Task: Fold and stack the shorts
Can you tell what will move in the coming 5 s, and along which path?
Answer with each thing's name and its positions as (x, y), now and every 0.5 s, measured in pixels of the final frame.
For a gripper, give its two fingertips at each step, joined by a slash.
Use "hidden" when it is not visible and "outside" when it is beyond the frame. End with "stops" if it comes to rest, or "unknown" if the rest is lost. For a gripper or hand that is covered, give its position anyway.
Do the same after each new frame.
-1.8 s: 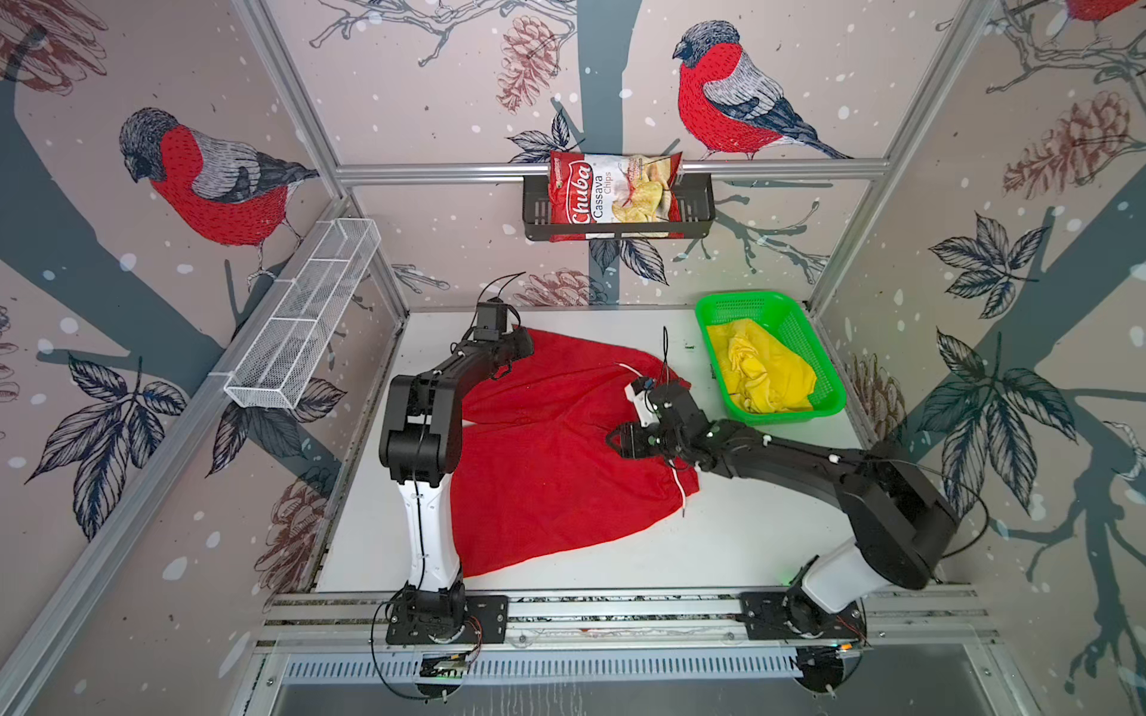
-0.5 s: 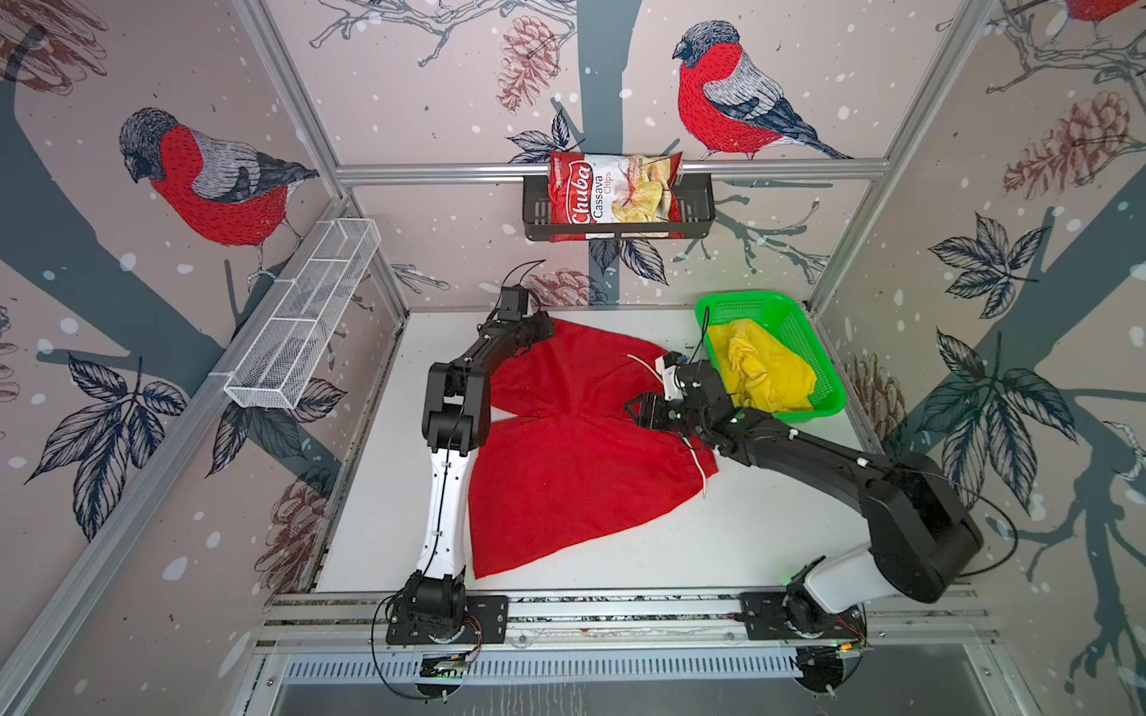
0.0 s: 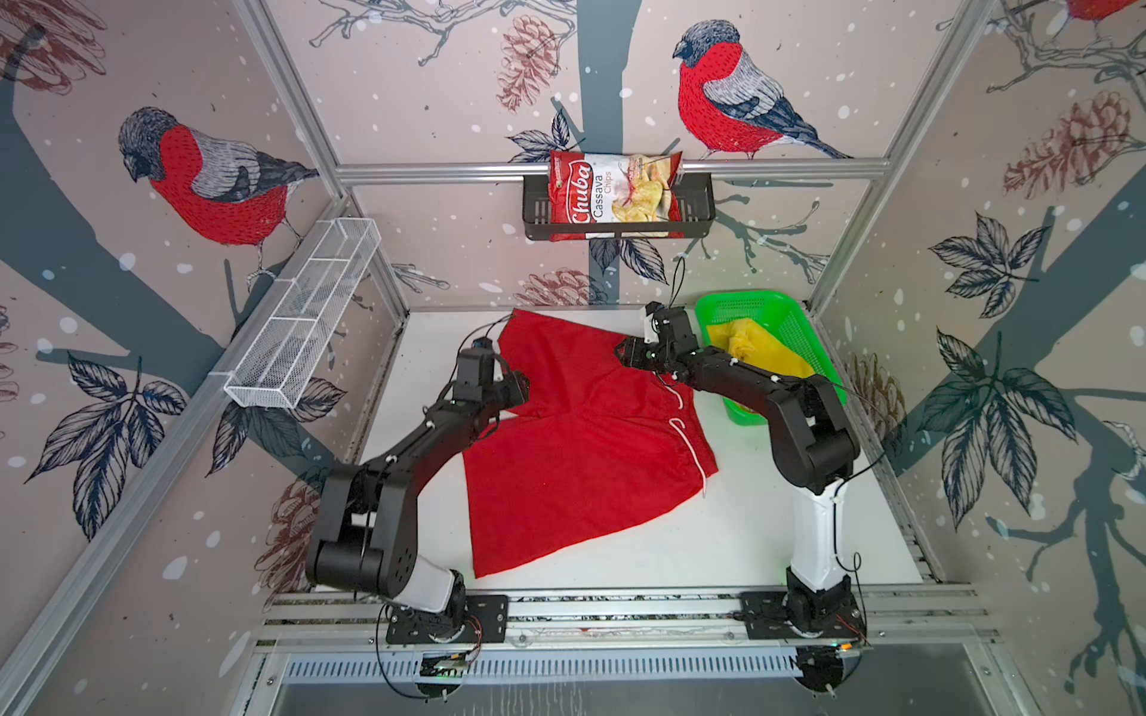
red shorts: (578, 440) (578, 440) (586, 422) stops
robot's left gripper: (511, 387)/(529, 382) (499, 431)/(515, 424) (502, 420)/(517, 413) (498, 390)/(516, 382) (513, 447)/(529, 439) (513, 454)/(529, 446) (511, 461)/(527, 452) (499, 456)/(516, 446) (477, 437)/(496, 423) (473, 492)/(486, 470) (465, 526)/(477, 500)
robot's right gripper: (614, 350)/(631, 353) (626, 358)/(643, 362) (641, 347)/(658, 353) (658, 329)/(675, 334) (709, 425)/(722, 435) (710, 457)/(721, 469) (693, 453)/(702, 464) (692, 460)/(693, 462) stops

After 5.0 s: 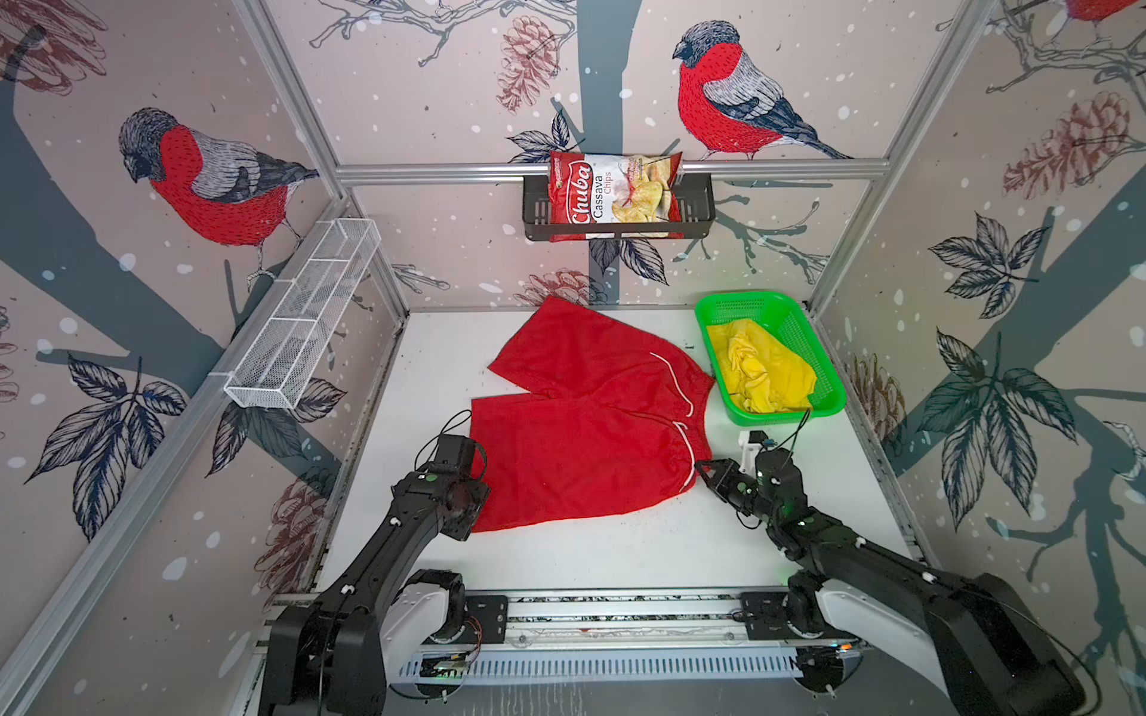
robot's left gripper: (465, 525)/(478, 499) (466, 528)/(478, 502) (469, 545)/(479, 518) (469, 542)/(476, 523) (469, 519)/(469, 518) (452, 506)/(453, 505) (443, 450)/(443, 449) (434, 433)/(435, 432) (440, 408)/(440, 408) (455, 356)/(455, 355) (460, 338)/(461, 338)
robot's right gripper: (696, 464)/(698, 466) (697, 465)/(699, 467) (698, 464)/(700, 467) (698, 464)/(700, 466) (699, 468)/(701, 470) (697, 495)/(699, 497) (709, 474)/(710, 475) (696, 496)/(698, 498) (703, 488)/(705, 489) (708, 466)/(709, 467) (713, 461)/(715, 462)

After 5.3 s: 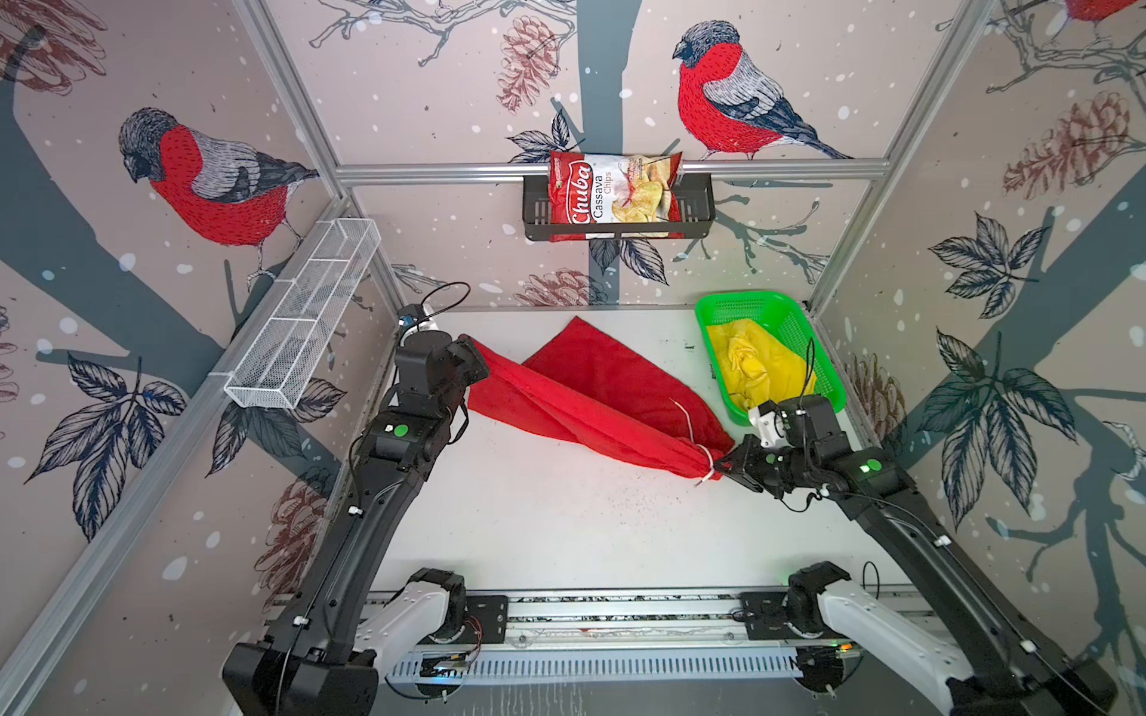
robot's left gripper: (462, 342)/(463, 341) (484, 326)/(485, 326) (496, 313)/(496, 312) (510, 306)/(511, 306) (522, 305)/(523, 305) (539, 310)/(540, 310) (550, 325)/(551, 324) (563, 332)/(567, 330) (570, 327)/(586, 319) (569, 316)/(589, 305) (555, 315)/(578, 307)
robot's right gripper: (716, 465)/(718, 466) (714, 464)/(716, 465) (714, 456)/(716, 457) (716, 454)/(717, 455) (716, 451)/(717, 453) (716, 452)/(718, 453) (719, 455)/(721, 457) (717, 446)/(725, 454) (727, 406)/(738, 420) (735, 387)/(750, 402) (669, 387)/(689, 393)

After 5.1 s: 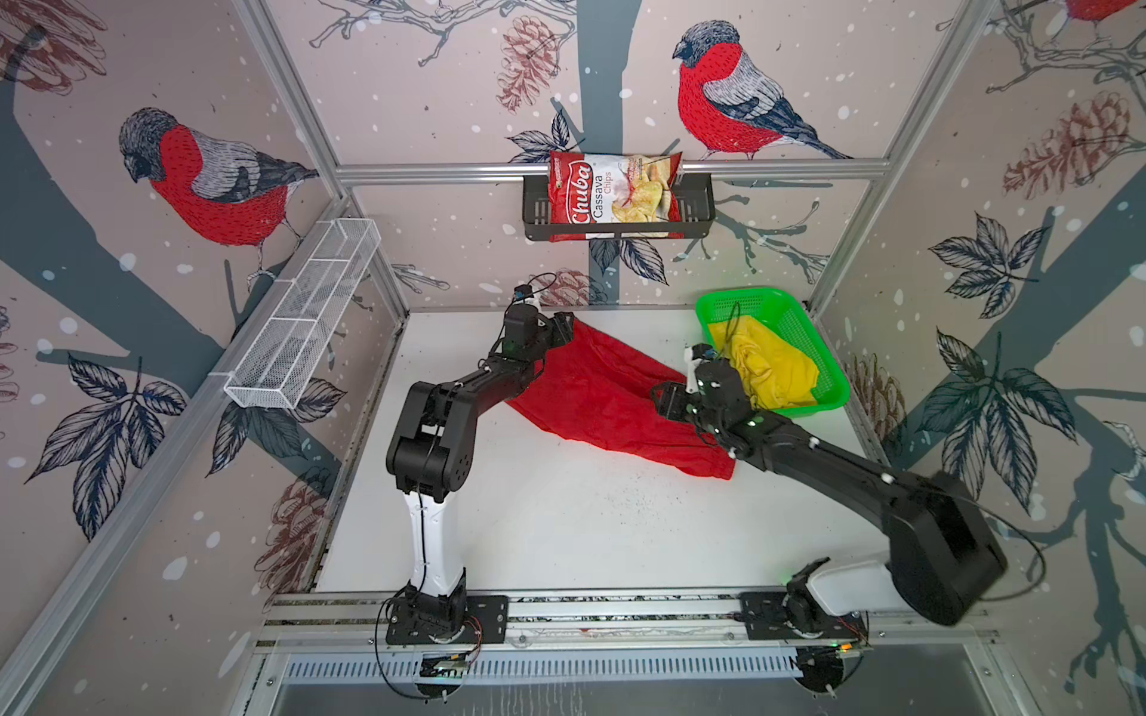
red shorts: (616, 399) (620, 403) (620, 403) (617, 403) (609, 404) (602, 410) (609, 410) (601, 410) (587, 430) (581, 436) (580, 437)
robot's left gripper: (552, 321)/(573, 315) (544, 387)/(562, 381) (530, 400)/(548, 393) (519, 410)/(538, 402) (515, 433)/(530, 425) (496, 444)/(510, 433) (521, 410)/(536, 403) (516, 418)/(529, 410) (484, 436)/(501, 425) (521, 416)/(546, 416) (638, 435)/(653, 463)
robot's right gripper: (651, 389)/(672, 393) (599, 382)/(618, 382) (605, 367)/(622, 369) (630, 339)/(649, 340) (657, 417)/(675, 421) (675, 443)/(693, 450) (644, 418)/(662, 422) (657, 445)/(675, 451) (637, 460)/(657, 462) (680, 418)/(697, 425) (726, 432)/(739, 444)

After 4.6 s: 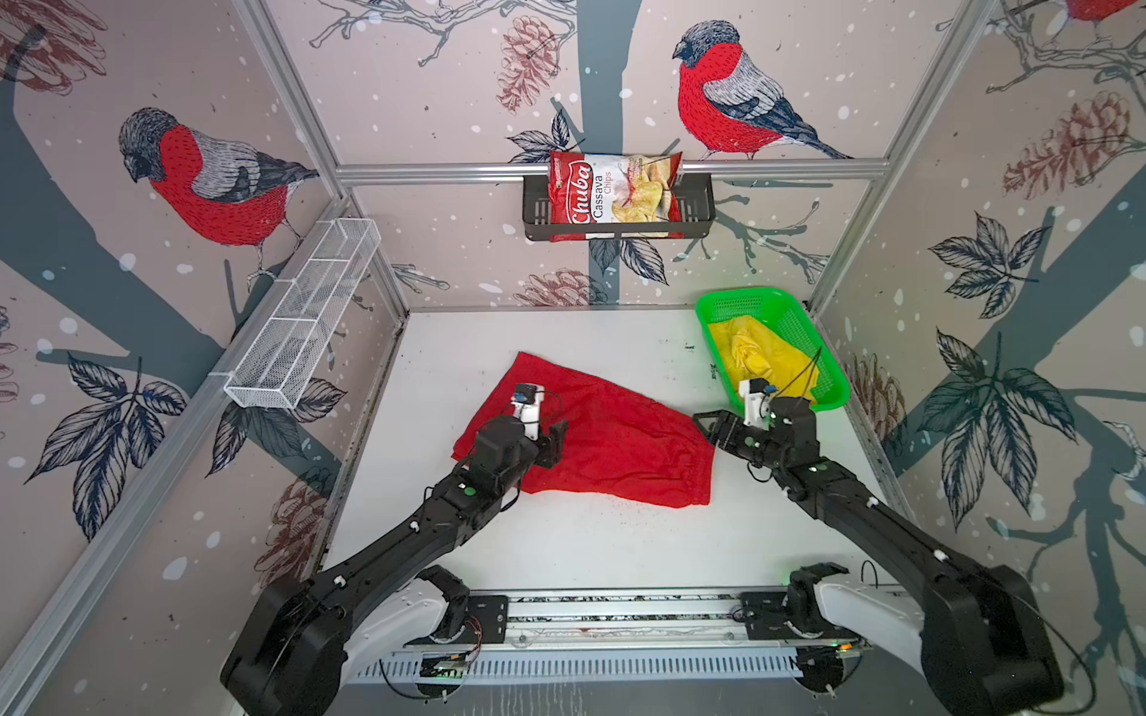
red shorts: (580, 437) (580, 437) (580, 437) (579, 435) (577, 432) (577, 431) (578, 431) (580, 433) (608, 428) (632, 419) (635, 411)
robot's left gripper: (542, 416)/(568, 423) (660, 444)/(671, 475) (691, 475)/(691, 510) (687, 484)/(689, 495) (685, 476)/(689, 484) (685, 477)/(688, 485) (688, 474)/(691, 482) (687, 464)/(698, 491) (624, 409)/(651, 430) (537, 413)/(563, 411) (543, 433)/(563, 429)
robot's right gripper: (694, 417)/(710, 425) (724, 435)/(738, 447) (730, 444)/(743, 458) (720, 456)/(731, 476) (706, 461)/(713, 485) (700, 455)/(704, 480) (694, 456)/(699, 482) (691, 457)/(694, 470) (707, 431)/(711, 435) (726, 390)/(732, 392) (697, 355)/(703, 356)

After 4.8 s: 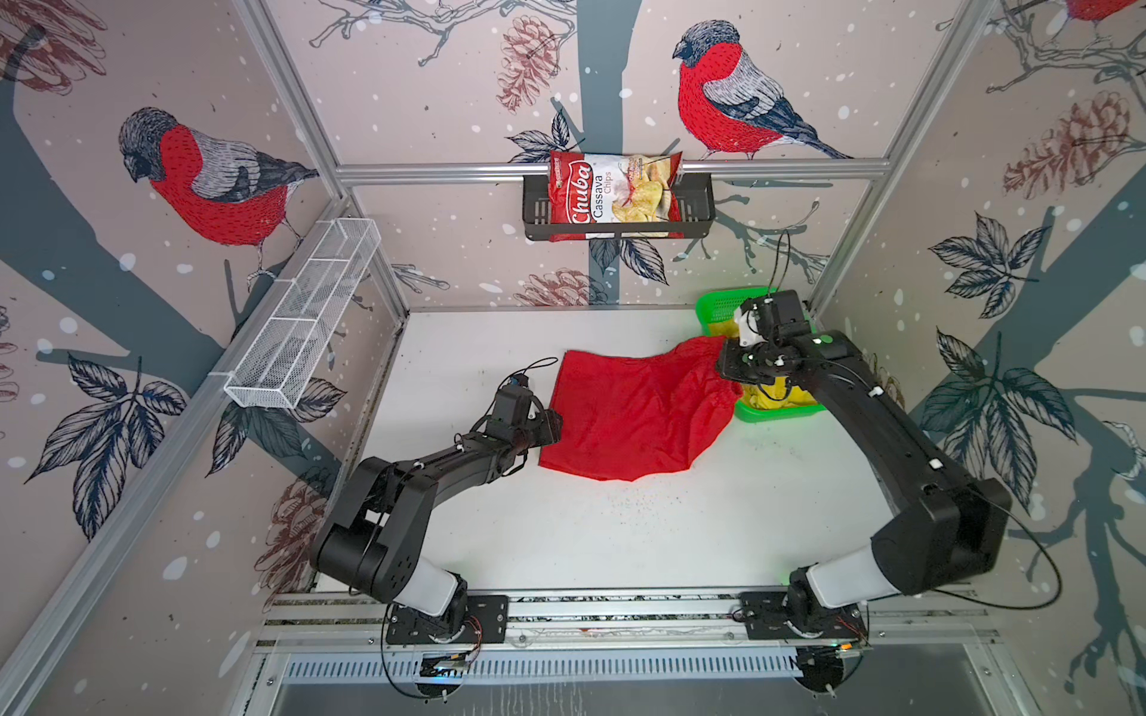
red shorts: (641, 410) (627, 411) (613, 413) stops
robot's left gripper: (539, 425)/(562, 420) (550, 436)/(564, 433) (556, 433)/(568, 431) (556, 434)/(568, 431) (535, 419)/(556, 414) (524, 412)/(553, 406) (538, 410)/(566, 402) (575, 391)/(582, 390) (553, 403)/(569, 400) (540, 390)/(573, 385) (545, 416)/(577, 408)
robot's right gripper: (715, 366)/(721, 367) (662, 355)/(669, 355) (613, 368)/(620, 368) (574, 391)/(581, 392) (557, 384)/(579, 388) (603, 399)/(624, 403) (609, 424)/(627, 428) (610, 427)/(628, 430) (613, 414)/(635, 418) (624, 414)/(646, 417) (624, 424)/(645, 428)

